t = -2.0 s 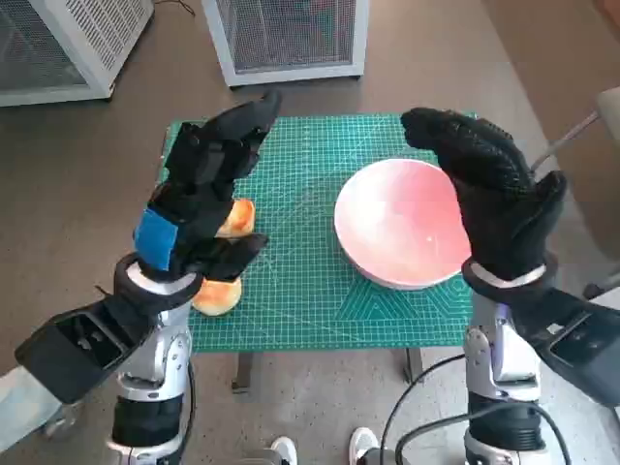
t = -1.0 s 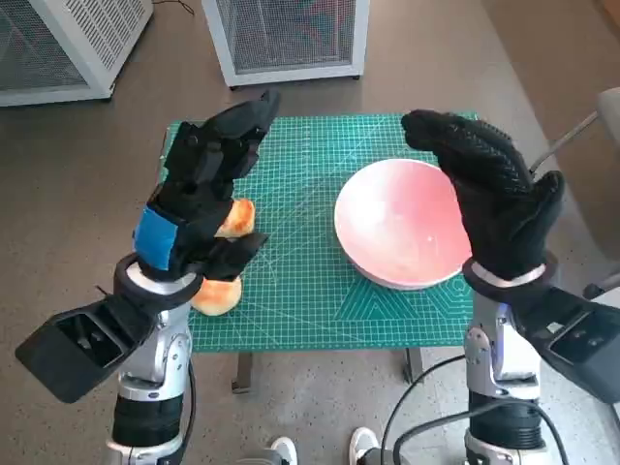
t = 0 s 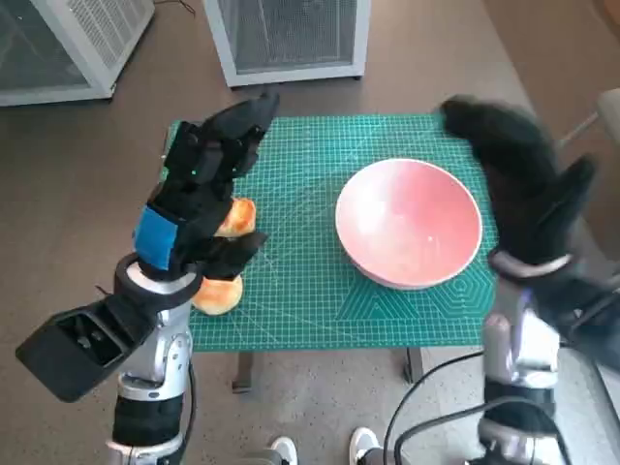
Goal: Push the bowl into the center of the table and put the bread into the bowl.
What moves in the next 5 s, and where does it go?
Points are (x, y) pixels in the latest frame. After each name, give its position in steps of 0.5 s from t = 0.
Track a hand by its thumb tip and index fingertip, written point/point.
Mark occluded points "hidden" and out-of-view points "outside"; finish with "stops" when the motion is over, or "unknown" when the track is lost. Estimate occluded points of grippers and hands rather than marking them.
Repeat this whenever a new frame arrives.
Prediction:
pink bowl: (407, 225) (407, 225) (407, 225) (407, 225) (398, 226) (377, 230) (355, 231) (335, 230) (328, 230) stops
hand on the left: (264, 234)/(276, 94) (263, 235)/(273, 94) (257, 233)/(266, 96) (255, 233)/(265, 96) (252, 235)/(261, 98) (247, 240)/(253, 104) (232, 244)/(236, 108) (228, 250)/(231, 113) (220, 250)/(221, 111) (209, 248)/(205, 110) (210, 224)/(190, 94)
hand on the right: (589, 159)/(447, 104) (618, 139)/(542, 71) (607, 145)/(552, 124) (564, 167)/(518, 156) (526, 173)/(483, 166) (503, 163)/(459, 156) (484, 147)/(437, 141) (463, 141)/(417, 135) (466, 122)/(413, 112) (494, 82)/(425, 59) (522, 142)/(393, 97)

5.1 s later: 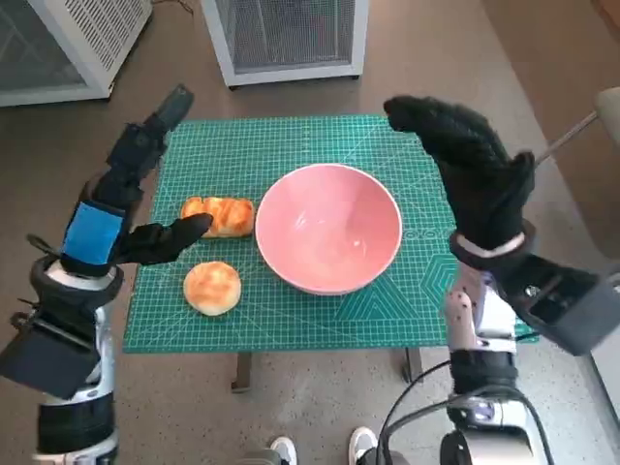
long ridged bread roll: (218, 217) (218, 217) (218, 217) (218, 217) (218, 217) (218, 217) (219, 218) (219, 211) (216, 192) (212, 172) (215, 147)
hand on the left: (210, 219)/(187, 90) (217, 230)/(222, 115) (213, 230)/(226, 132) (208, 230)/(231, 150) (205, 236)/(230, 168) (207, 248)/(228, 186) (212, 250)/(234, 194) (213, 239)/(234, 185) (207, 218)/(229, 165) (201, 197)/(225, 144) (209, 174)/(229, 116)
hand on the right: (527, 154)/(387, 105) (541, 173)/(397, 119) (539, 180)/(394, 124) (537, 187)/(391, 129) (534, 193)/(389, 134) (532, 195)/(389, 138) (532, 193)/(390, 138) (532, 193)/(390, 138) (530, 192)/(388, 139) stops

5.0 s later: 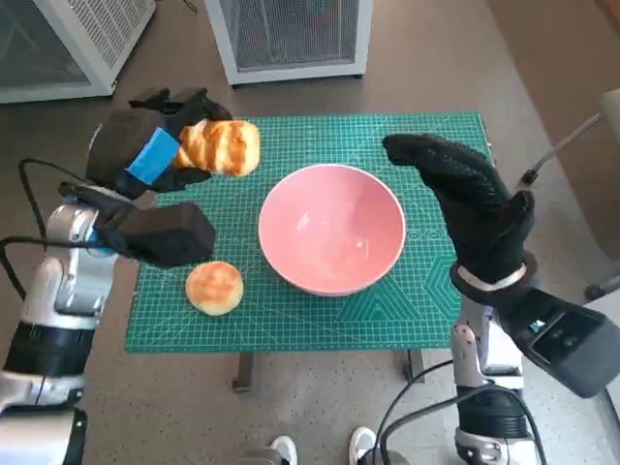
long ridged bread roll: (215, 147) (274, 171) (322, 210) (326, 221) (326, 233) (331, 239) stops
hand on the left: (209, 174)/(229, 116) (257, 194)/(294, 137) (299, 226)/(343, 182) (305, 235)/(352, 183) (292, 243)/(339, 175) (249, 259)/(286, 176) (210, 280)/(241, 193) (202, 299)/(233, 212) (208, 313)/(242, 235) (212, 317)/(247, 249) (214, 313)/(247, 256)
hand on the right: (527, 193)/(385, 141) (526, 194)/(384, 142) (528, 195)/(386, 142) (534, 199)/(390, 145) (535, 202)/(389, 147) (536, 203)/(387, 147) (539, 201)/(389, 147) (543, 197)/(392, 145) (549, 196)/(397, 144) stops

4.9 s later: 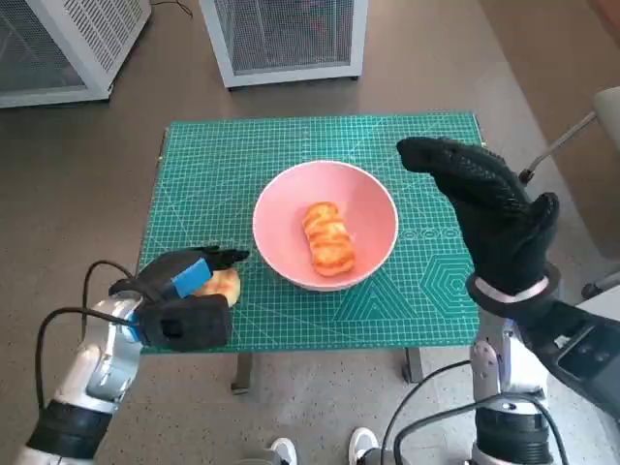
round bread bun: (212, 288) (211, 281) (205, 271) (203, 244) (251, 226) (299, 209) (325, 201) (332, 233) (316, 243) (306, 242) (304, 241)
hand on the left: (213, 315)/(248, 254) (215, 303)/(245, 264) (217, 294)/(236, 258) (217, 268)/(235, 228) (263, 252)/(285, 211) (308, 235)/(334, 195) (330, 233)/(367, 176) (333, 237)/(368, 153) (327, 236)/(353, 143) (310, 214)/(311, 102) (294, 210)/(295, 89)
hand on the right: (552, 196)/(399, 144) (550, 197)/(398, 145) (547, 199)/(395, 148) (540, 197)/(392, 151) (540, 197)/(393, 151) (540, 197)/(393, 151) (549, 201)/(400, 150) (543, 201)/(397, 151) (542, 200)/(395, 151) (550, 195)/(403, 146) (557, 184)/(406, 131)

